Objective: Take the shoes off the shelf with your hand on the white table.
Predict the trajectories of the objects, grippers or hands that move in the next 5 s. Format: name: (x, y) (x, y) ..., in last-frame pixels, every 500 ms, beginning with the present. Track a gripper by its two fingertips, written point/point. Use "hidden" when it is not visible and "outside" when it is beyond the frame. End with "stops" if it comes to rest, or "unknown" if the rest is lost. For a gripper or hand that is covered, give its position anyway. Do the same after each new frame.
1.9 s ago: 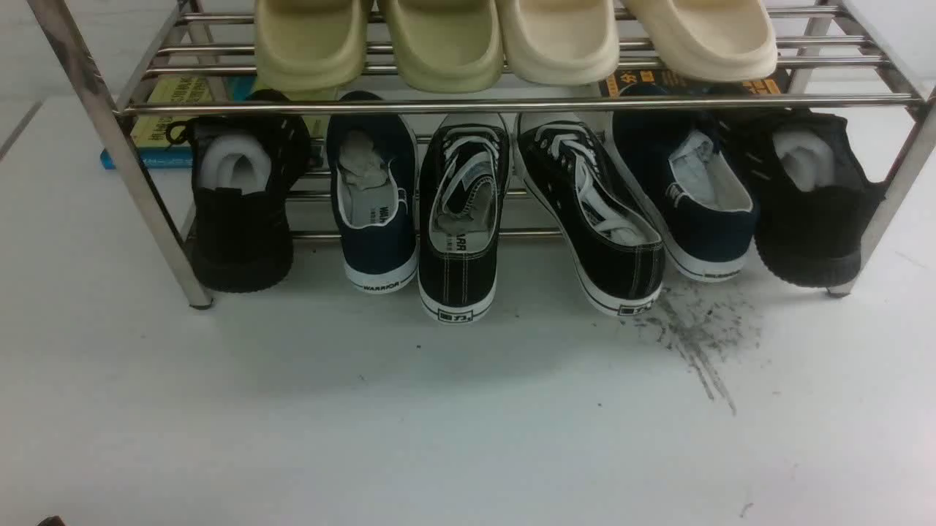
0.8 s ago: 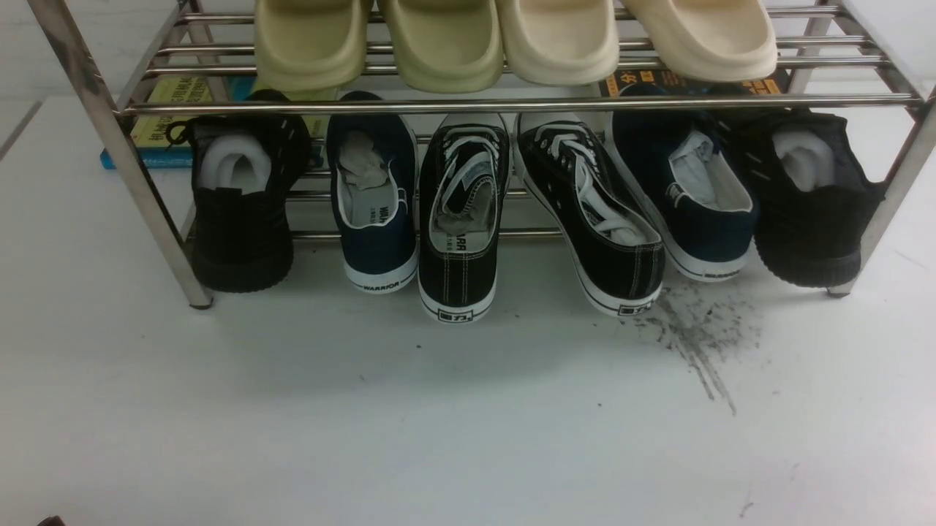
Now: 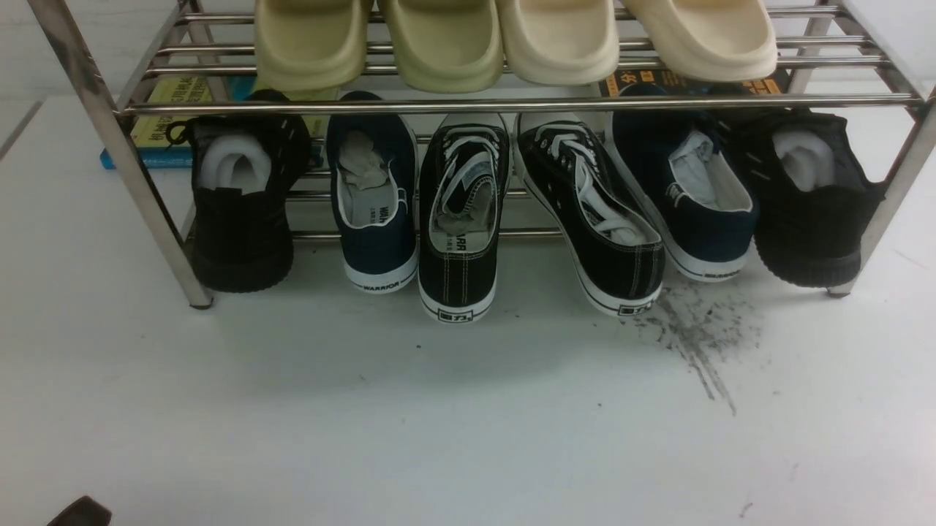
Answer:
black canvas sneaker with white laces: (592, 213) (592, 213) (592, 213) (592, 213) (592, 213) (592, 213) (608, 283) (624, 353) (631, 408) (603, 400) (603, 400)
robot's left gripper: outside/(87, 518) (71, 477)/(61, 453) (29, 430)/(30, 420) (80, 499)/(80, 498) (90, 479)/(102, 475) (86, 463)/(106, 457) (88, 452)/(109, 445) (89, 434)/(112, 426) (89, 430)/(113, 422) (93, 424)/(121, 414) (89, 281)/(149, 256)
robot's right gripper: outside outside outside (885, 394)/(886, 394) (615, 277)/(632, 270) (565, 238)/(599, 220) (600, 238)/(601, 237) (656, 308)/(659, 307) (603, 430)/(606, 430) (574, 455)/(582, 453) (590, 395)/(659, 379)

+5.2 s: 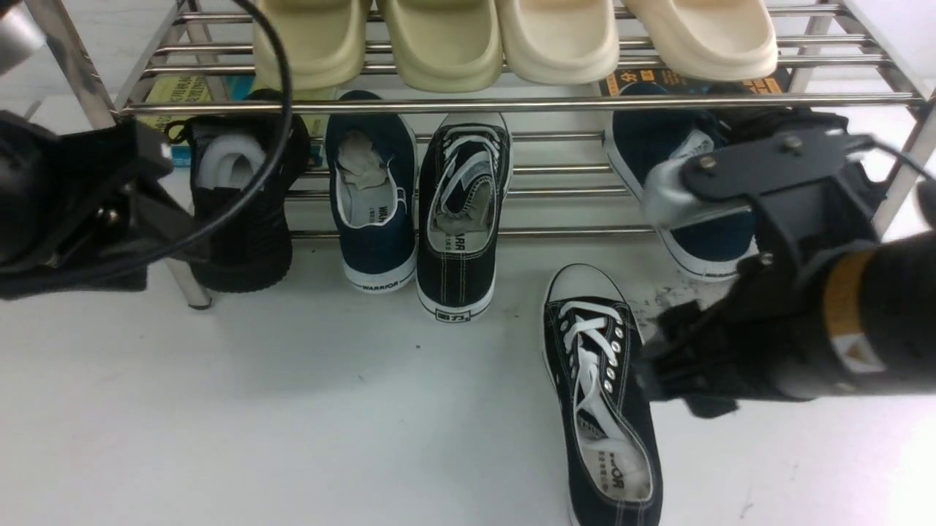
black canvas sneaker with white laces: (462, 216) (462, 216) (462, 216) (462, 216) (475, 275) (487, 333) (498, 382) (502, 394) stops
robot's left gripper: (151, 269)/(208, 244) (420, 240)/(420, 240) (472, 236)/(512, 242) (474, 244)/(508, 252) (519, 268)/(521, 269) (542, 406)/(544, 406) (553, 412)/(556, 412) (537, 411)/(575, 414) (476, 298)/(538, 302) (467, 304)/(502, 307) (466, 303)/(499, 306)
robot's right gripper: (653, 366)/(724, 344) (845, 317)/(862, 313) (851, 310)/(862, 307) (830, 298)/(844, 294) (833, 292)/(852, 287) (850, 286)/(871, 281) (849, 289)/(872, 282) (907, 304)/(934, 296) outside outside outside

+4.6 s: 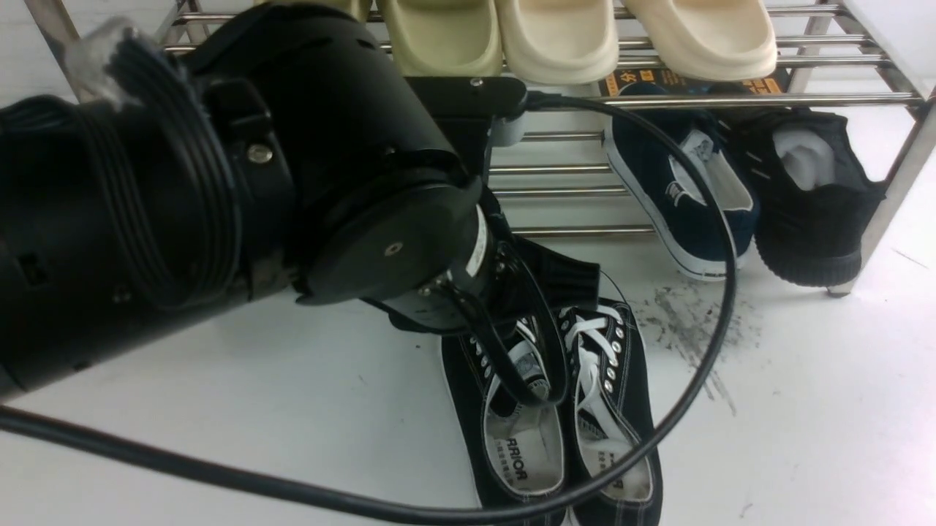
robot's left gripper: (468, 305)/(501, 307) (464, 302)/(498, 305) (463, 301)/(497, 305) (428, 290)/(463, 295) (375, 243)/(376, 243) (168, 322)/(169, 323) (51, 476)/(53, 476) (260, 387)/(262, 387) (221, 372)/(226, 372) outside outside

